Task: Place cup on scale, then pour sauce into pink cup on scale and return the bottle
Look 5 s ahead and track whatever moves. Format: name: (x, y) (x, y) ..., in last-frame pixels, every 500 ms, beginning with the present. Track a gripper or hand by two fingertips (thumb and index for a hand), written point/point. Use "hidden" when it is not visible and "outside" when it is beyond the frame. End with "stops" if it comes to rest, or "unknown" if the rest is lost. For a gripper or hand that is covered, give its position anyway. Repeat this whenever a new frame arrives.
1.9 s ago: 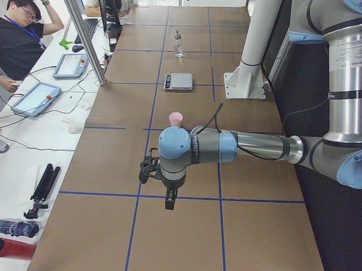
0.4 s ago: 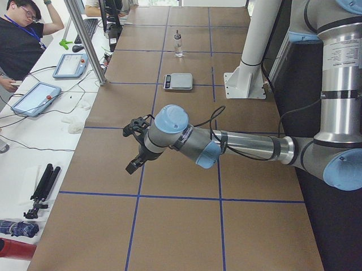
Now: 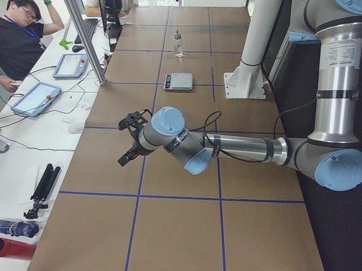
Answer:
pink cup: hidden hidden hidden (176, 120) (176, 120) (175, 120) (177, 117) (177, 101) (177, 80) (179, 77) (181, 75)
robot's left gripper: (123, 161)/(141, 149) (143, 142)/(155, 127) (160, 128)/(165, 113) (167, 126)/(169, 115) (171, 126)/(173, 116) (173, 127)/(174, 120) (176, 121)/(176, 121) (176, 106)/(176, 106) (176, 82)/(176, 82) (179, 76)/(179, 76) (180, 77)/(180, 76)

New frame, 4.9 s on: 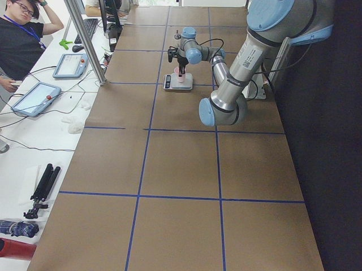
robot's left gripper: (180, 76)/(180, 76) (181, 77)/(181, 71) (178, 76)/(181, 66) (153, 98)/(162, 89) (130, 153)/(141, 140) (137, 203)/(147, 182) (143, 206)/(151, 184) (150, 210)/(157, 188) (151, 208)/(158, 186) stops
robot's right gripper: (178, 2)/outside (178, 2)/outside (177, 1)/outside (176, 1)/outside (180, 6)/(179, 4) (188, 18)/(188, 16) (194, 32)/(194, 27) (193, 42)/(192, 37) (188, 47)/(188, 42) (185, 50)/(185, 44) (183, 50)/(183, 44)

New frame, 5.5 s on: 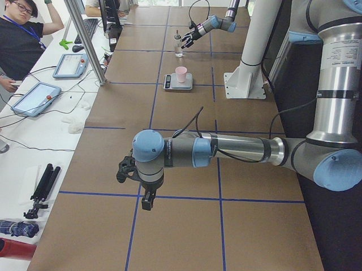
hand on the right: outside outside outside outside outside (31, 4)/(22, 1) (31, 4)/(24, 2) (33, 4)/(27, 1) (35, 3)/(30, 1) outside outside
robot's right gripper: (182, 48)/(181, 42) (181, 47)/(181, 41) (179, 49)/(179, 43) (177, 49)/(177, 43) (176, 48)/(175, 43) (174, 45)/(173, 40) (175, 45)/(173, 40) (174, 45)/(172, 39) (170, 51)/(168, 43) (172, 52)/(170, 43) (172, 53)/(170, 45)

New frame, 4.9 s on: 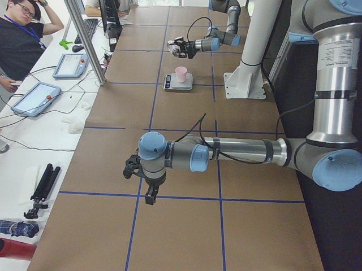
clear glass sauce bottle: (174, 49) (173, 49) (173, 48) (173, 48) (173, 48) (173, 48) (173, 48) (174, 48) (175, 46) (176, 44) (178, 41)
hand on the left: (16, 81)/(18, 88) (16, 81)/(18, 88) (16, 81)/(18, 88) (16, 81)/(18, 88) (16, 81)/(18, 88) (18, 81)/(18, 88) (21, 80)/(18, 87) stops
hand on the right: outside outside outside outside (25, 8)/(21, 5) (24, 13)/(20, 10) (24, 17)/(18, 16) (23, 22)/(17, 22) stops
robot's right gripper: (172, 53)/(170, 45) (171, 52)/(169, 45) (170, 51)/(169, 45) (170, 51)/(169, 44) (170, 51)/(169, 44) (170, 51)/(169, 44) (171, 51)/(169, 44) (171, 53)/(170, 44) (173, 54)/(171, 45) (174, 50)/(172, 42) (177, 47)/(175, 39)

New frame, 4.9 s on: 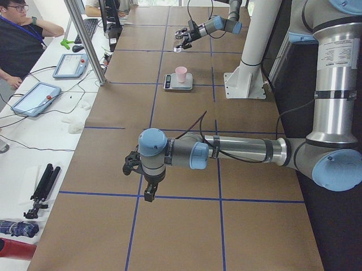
robot's right gripper: (177, 48)/(175, 40) (178, 47)/(177, 40) (179, 46)/(179, 41) (179, 46)/(179, 42) (179, 47)/(179, 42) (179, 48)/(179, 43) (179, 48)/(179, 43) (180, 49)/(180, 42) (181, 50)/(181, 43) (186, 53)/(186, 46) (191, 47)/(190, 41)

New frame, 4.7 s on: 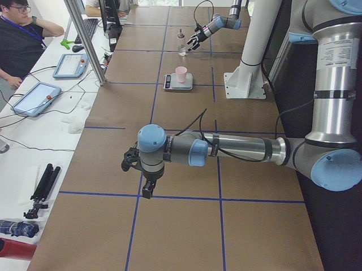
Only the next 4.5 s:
robot's right gripper: (189, 51)/(188, 44) (193, 46)/(192, 40) (195, 42)/(193, 36) (188, 27)/(185, 22) (185, 5)/(182, 1) (181, 2)/outside (182, 3)/outside (183, 5)/outside stops

